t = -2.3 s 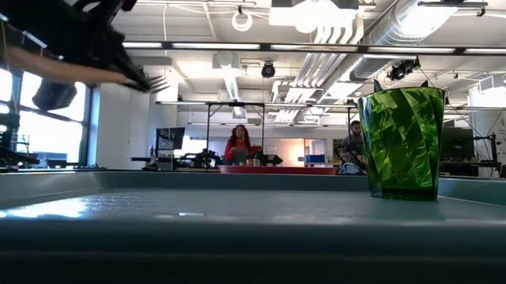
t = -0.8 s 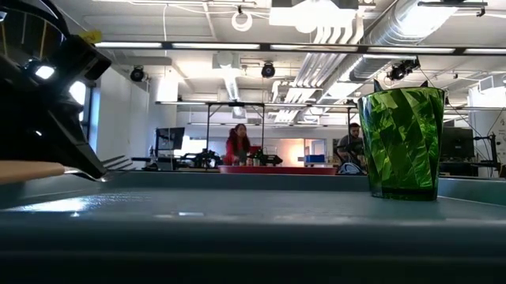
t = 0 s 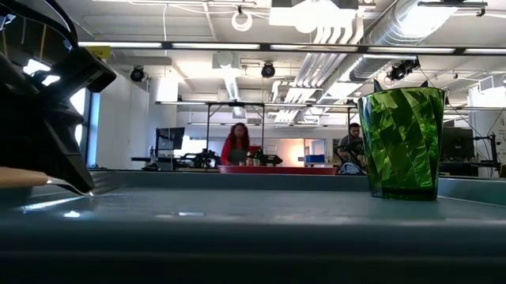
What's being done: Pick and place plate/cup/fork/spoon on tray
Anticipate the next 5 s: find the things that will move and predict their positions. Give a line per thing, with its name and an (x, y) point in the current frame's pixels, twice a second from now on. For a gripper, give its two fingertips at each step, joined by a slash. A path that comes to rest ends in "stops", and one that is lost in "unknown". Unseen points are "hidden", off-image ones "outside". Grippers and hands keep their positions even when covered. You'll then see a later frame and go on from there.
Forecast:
fork with wooden handle: (51, 179) (50, 182) (49, 185) (49, 187) (49, 188) (49, 192) stops
robot's left gripper: (85, 197)/(86, 196) (81, 200)/(90, 192) (82, 196)/(91, 189) (82, 191)/(91, 183) (83, 187)/(91, 180) (70, 181)/(79, 174) (106, 129)/(111, 123) (145, 61)/(146, 56) (144, 18)/(143, 12) (129, 3)/outside (142, 24)/(138, 15)

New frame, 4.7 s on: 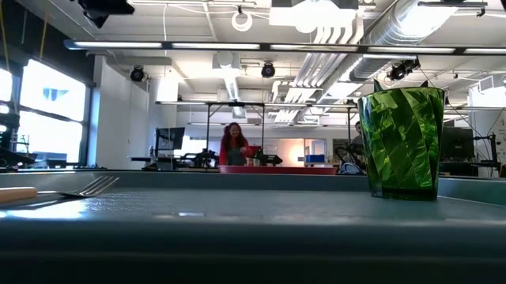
robot's left gripper: (135, 13)/(130, 2) (145, 30)/(142, 21) (148, 35)/(145, 27) (148, 36)/(145, 27) (154, 26)/(152, 17) (156, 25)/(154, 15) (156, 26)/(155, 17) (155, 27)/(155, 15) stops

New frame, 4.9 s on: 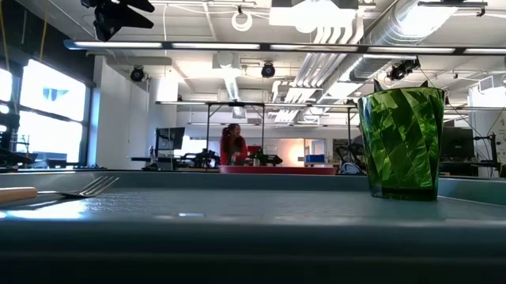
spoon with wooden handle: hidden hidden hidden hidden hidden hidden hidden (450, 18) (314, 26) (264, 83) (273, 148)
green faceted cup: (402, 143) (402, 143) (402, 143) (389, 143) (383, 143) (379, 144) stops
robot's left gripper: (154, 26)/(154, 12) (154, 26)/(154, 13) (154, 26)/(154, 13) (154, 26)/(154, 13) (154, 26)/(154, 13) (154, 26)/(154, 13) (153, 27)/(155, 13) (142, 43)/(145, 31) (139, 47)/(143, 34) (141, 56)/(145, 44) (142, 61)/(146, 50)
robot's right gripper: outside outside outside outside outside outside outside (431, 10)/(426, 11) (288, 27)/(285, 26) (265, 98)/(262, 97) (273, 159)/(269, 158)

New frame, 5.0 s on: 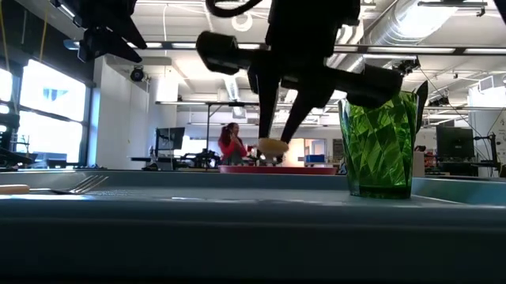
spoon with wooden handle: (273, 148) (271, 180) (280, 166) (277, 190) stops
robot's right gripper: (273, 159)/(269, 158) (275, 185)/(270, 184) (283, 187)/(267, 184) (284, 187)/(267, 183) (270, 175)/(256, 171) (188, 56)/(186, 55) outside outside (277, 50)/(295, 58) (305, 113)/(330, 121) (270, 127)/(313, 142)

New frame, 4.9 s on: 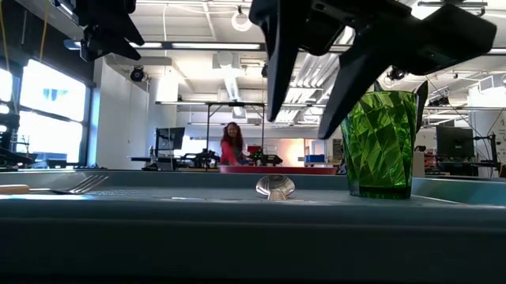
spoon with wooden handle: (276, 189) (276, 189) (276, 189) (276, 189) (277, 189) (264, 181) (215, 140) (163, 73) (130, 47) (97, 71) (63, 95)
robot's left gripper: (141, 59)/(143, 47) (139, 61)/(142, 49) (140, 61)/(141, 50) (140, 61)/(141, 50) (140, 60)/(141, 50) (140, 60)/(141, 50) (140, 60)/(141, 50) (142, 60)/(140, 52) (138, 47)/(135, 42) (132, 44)/(129, 39) (131, 45)/(128, 40)
robot's right gripper: (271, 125)/(315, 141) (237, 159)/(274, 171) (239, 182)/(278, 192) (256, 186)/(294, 194) (271, 203)/(297, 207) (275, 201)/(281, 202) (221, 143)/(225, 145) (172, 70)/(175, 73) (154, 42)/(154, 42) (110, 67)/(110, 67) (87, 102)/(87, 103)

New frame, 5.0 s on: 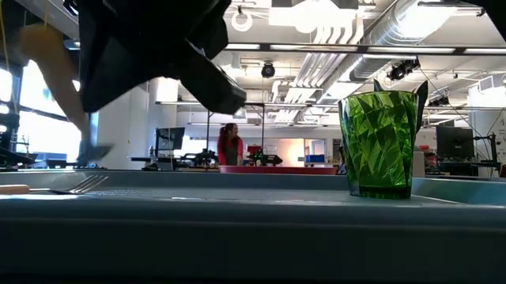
spoon with wooden handle: (63, 95) (53, 141) (43, 187) (43, 187) (43, 187) (43, 187) (43, 187) (45, 187) (51, 186) (56, 183) (56, 185)
robot's right gripper: (87, 102)/(87, 103) (61, 145)/(61, 145) (37, 143)/(37, 143) (70, 146)/(70, 146) (76, 161)/(76, 161) (81, 174)/(81, 174) (76, 168)/(76, 168) (89, 176)/(89, 176) (100, 177)/(100, 177) (110, 182)/(110, 182) (117, 175)/(117, 175)

